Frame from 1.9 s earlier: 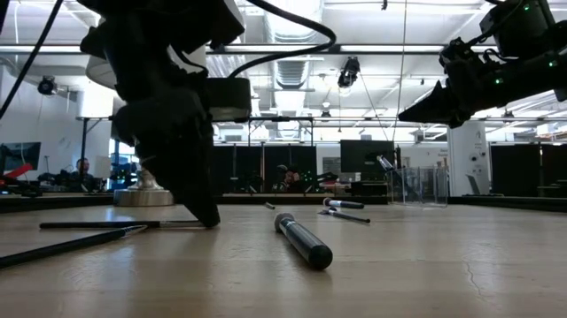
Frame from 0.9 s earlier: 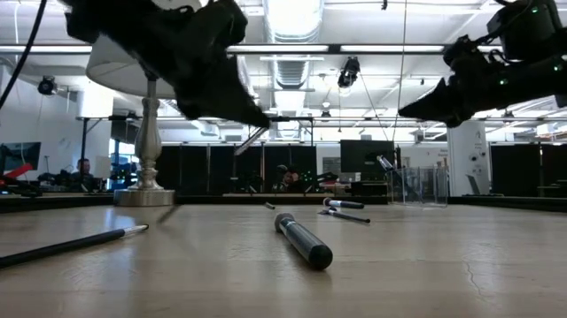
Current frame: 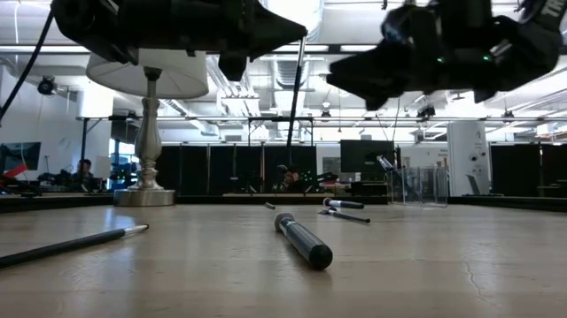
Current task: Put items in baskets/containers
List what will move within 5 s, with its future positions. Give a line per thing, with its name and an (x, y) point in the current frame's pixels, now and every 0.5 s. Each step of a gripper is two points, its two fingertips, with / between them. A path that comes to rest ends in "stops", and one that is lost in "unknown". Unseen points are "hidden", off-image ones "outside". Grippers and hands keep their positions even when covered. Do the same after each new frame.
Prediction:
thin black makeup brush: (296, 94) (314, 98) (332, 103) (367, 111) (405, 140) (403, 165) (402, 178) stops
robot's left gripper: (304, 32)/(304, 32) (303, 34)/(303, 34) (298, 28)/(298, 28) (259, 34)/(259, 32) (254, 34)/(254, 31) (254, 34)/(254, 32) (254, 35)/(254, 33) (254, 44)/(254, 42) (231, 104)/(231, 102) stops
robot's right gripper: (328, 70)/(325, 79) (294, 55)/(291, 66) (300, 63)/(300, 63) (352, 88)/(353, 88) (391, 128)/(391, 128) (386, 152)/(386, 152) (385, 152)/(387, 152) (386, 128)/(386, 128) (407, 127)/(407, 127) (548, 165)/(547, 168) outside

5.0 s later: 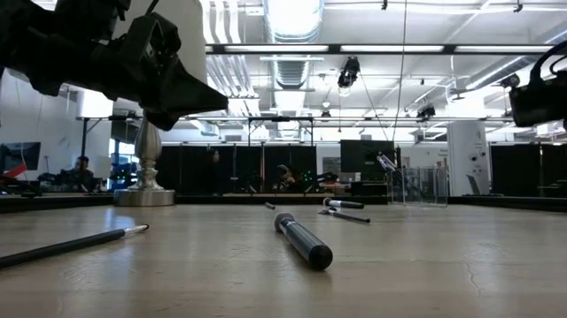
thin black makeup brush: hidden hidden hidden (489, 152) (398, 117) (402, 136) (406, 158) (409, 174) stops
robot's left gripper: (227, 104)/(227, 102) (227, 104)/(227, 103) (227, 104)/(227, 102) (227, 104)/(227, 102) (227, 102)/(227, 100) (226, 105)/(226, 103) (226, 105)/(226, 103) (226, 105)/(226, 104) (220, 122)/(220, 121) (164, 139)/(167, 136) (143, 176)/(160, 172)
robot's right gripper: outside outside outside (432, 124)/(432, 124) (358, 84)/(358, 84) (382, 113)/(382, 113) (386, 136)/(386, 136) (386, 147)/(387, 146) (392, 135)/(394, 135) (399, 118)/(400, 118) (402, 116)/(402, 116)

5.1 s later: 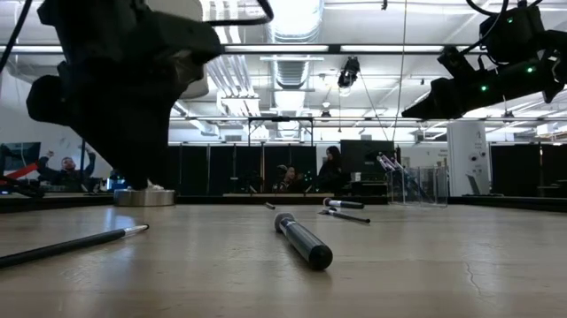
thin black makeup brush: (70, 246) (63, 240) (56, 234) (92, 228) (155, 223) (219, 218) (238, 223) (238, 223) (238, 223) (237, 222) (229, 218)
robot's left gripper: (142, 181)/(158, 178) (132, 211)/(150, 208) (119, 231)/(125, 231) (155, 197)/(155, 197) (201, 153)/(201, 153) (282, 102)/(282, 102) (275, 141)/(275, 141) (270, 175)/(278, 171) (292, 198)/(299, 197) (294, 217)/(301, 217) (286, 211)/(286, 211)

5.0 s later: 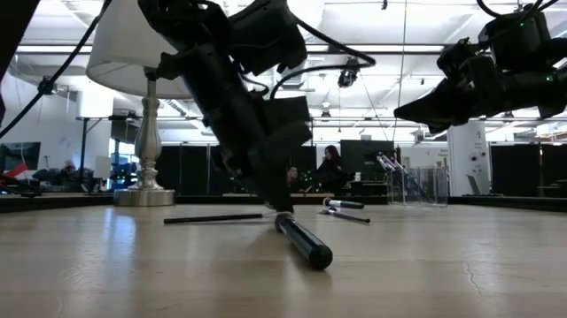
thin black makeup brush: (229, 217) (278, 182) (299, 122) (304, 101) (305, 99) (315, 100) (360, 111) (381, 135) (402, 160) (410, 174) (411, 178)
robot's left gripper: (287, 207)/(287, 207) (329, 148)/(329, 148) (328, 67)/(328, 67) (324, 53)/(324, 53) (324, 53)/(324, 53) (318, 53)/(319, 52) (263, 39)/(263, 35) (253, 34)/(253, 34) (253, 36)/(253, 36) (253, 36)/(253, 36) (249, 71)/(249, 71)
robot's right gripper: (393, 114)/(393, 115) (397, 117)/(396, 117) (394, 83)/(391, 86) (332, 79)/(326, 92) (304, 74)/(301, 84) (309, 85)/(308, 86) (357, 98)/(357, 98) (398, 121)/(399, 121) (395, 154)/(395, 154) (400, 163)/(401, 163) (402, 150)/(408, 150)

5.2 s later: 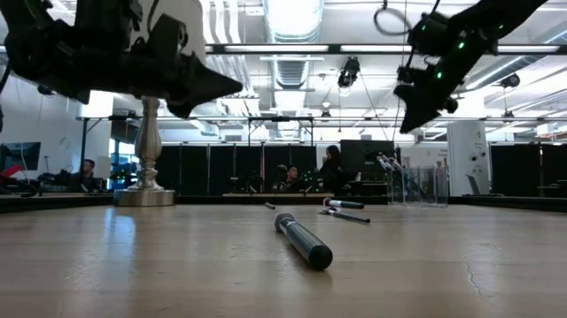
thick black and silver makeup brush: (344, 204) (344, 204) (344, 204) (344, 204) (344, 204) (346, 202) (364, 175) (386, 142) (416, 119) (429, 128) (426, 145)
robot's left gripper: (242, 88)/(242, 88) (230, 109)/(230, 109) (225, 114)/(225, 114) (225, 115)/(225, 115) (225, 116)/(225, 116) stops
robot's right gripper: (401, 134)/(404, 134) (351, 133)/(351, 133) (330, 182)/(332, 182) (325, 193)/(335, 192) (322, 202)/(330, 201) (326, 203)/(328, 203) (321, 157)/(321, 157) (352, 114)/(352, 114) (409, 86)/(409, 86) (417, 102)/(418, 102) (413, 116)/(414, 115)

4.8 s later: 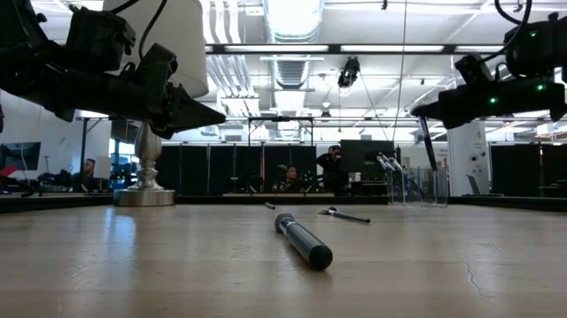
thick black and silver makeup brush: (427, 140) (425, 154) (416, 166) (413, 172) stops
robot's right gripper: (415, 112)/(415, 112) (410, 127)/(410, 127) (396, 143)/(397, 143) (394, 147)/(397, 147) (393, 147)/(397, 147) (395, 142)/(396, 142) (402, 128)/(402, 128) (402, 109)/(402, 109) (383, 98)/(383, 99) (354, 116)/(354, 116) (349, 166)/(353, 168)

